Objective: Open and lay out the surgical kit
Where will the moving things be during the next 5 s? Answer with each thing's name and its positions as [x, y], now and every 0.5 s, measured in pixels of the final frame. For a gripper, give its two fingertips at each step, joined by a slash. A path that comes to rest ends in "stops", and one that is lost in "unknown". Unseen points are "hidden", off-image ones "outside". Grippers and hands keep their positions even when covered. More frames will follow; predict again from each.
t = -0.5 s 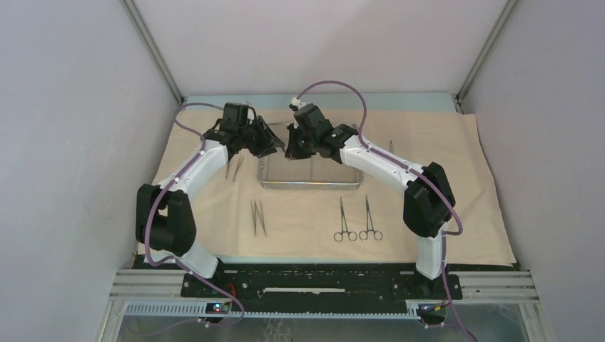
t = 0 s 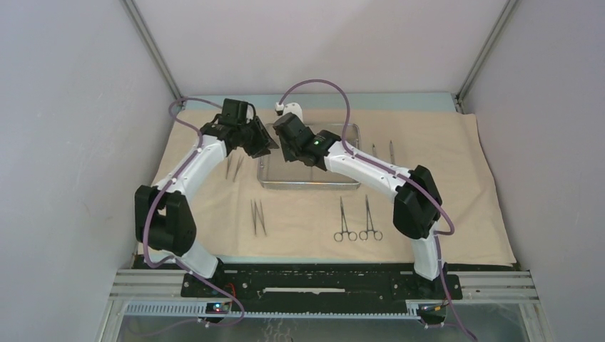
metal tweezers: hidden hidden hidden hidden hidden hidden [239, 142] [237, 153] [245, 162] [247, 165] [247, 168]
robot's left gripper: [270, 151]/[277, 146] [275, 156]/[282, 149] [274, 152]/[280, 143] [276, 156]/[282, 147] [280, 154]/[283, 150] [278, 145]/[278, 145] [240, 135]/[240, 135] [237, 149]/[237, 149] [246, 158]/[246, 158] [248, 161]/[248, 161] [247, 164]/[248, 164]
robot's right gripper: [290, 151]/[290, 151] [288, 153]/[288, 153] [288, 154]/[288, 154] [286, 155]/[286, 155] [284, 156]/[284, 156] [284, 159]/[292, 154] [317, 138]/[332, 135] [321, 140]/[335, 137] [325, 136]/[340, 134] stops

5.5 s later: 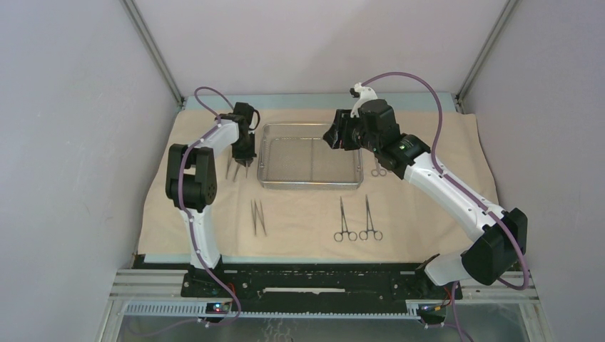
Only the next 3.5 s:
robot's left gripper: [246, 165]/[249, 165] [246, 165]/[249, 165] [244, 163]/[250, 163] [231, 140]/[247, 138] [233, 134]/[260, 131] [234, 128]/[261, 126] stops
robot's right gripper: [325, 136]/[339, 135] [325, 136]/[339, 135] [325, 136]/[339, 135] [324, 134]/[344, 134] [341, 127]/[367, 131] [357, 127]/[383, 135] [362, 120]/[388, 129] [362, 120]/[388, 129]

